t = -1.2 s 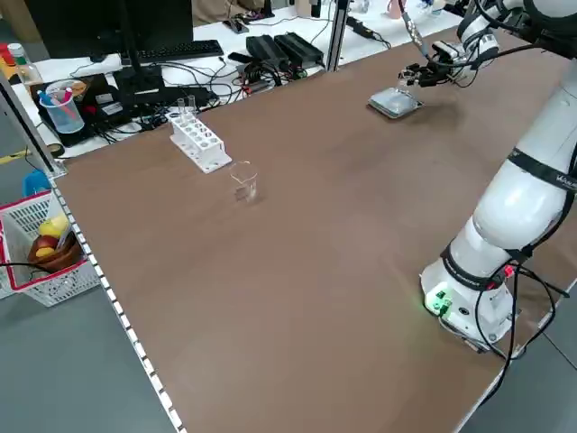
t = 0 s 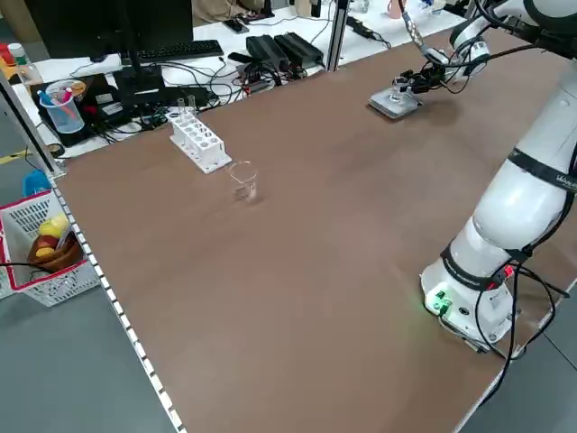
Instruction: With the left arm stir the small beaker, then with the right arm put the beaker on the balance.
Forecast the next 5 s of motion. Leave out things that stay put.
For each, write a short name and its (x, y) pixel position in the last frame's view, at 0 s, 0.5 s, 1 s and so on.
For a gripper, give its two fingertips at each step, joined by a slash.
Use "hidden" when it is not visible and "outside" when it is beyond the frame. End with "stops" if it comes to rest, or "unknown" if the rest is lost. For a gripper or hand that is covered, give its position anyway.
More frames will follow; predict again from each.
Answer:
black robot gripper: (394, 83)/(400, 89) (393, 80)/(404, 91) (395, 79)/(407, 91) (400, 76)/(412, 86) (411, 57)/(423, 64) (423, 38)/(434, 42) (428, 24)/(436, 32) (432, 14)/(438, 23) outside outside outside

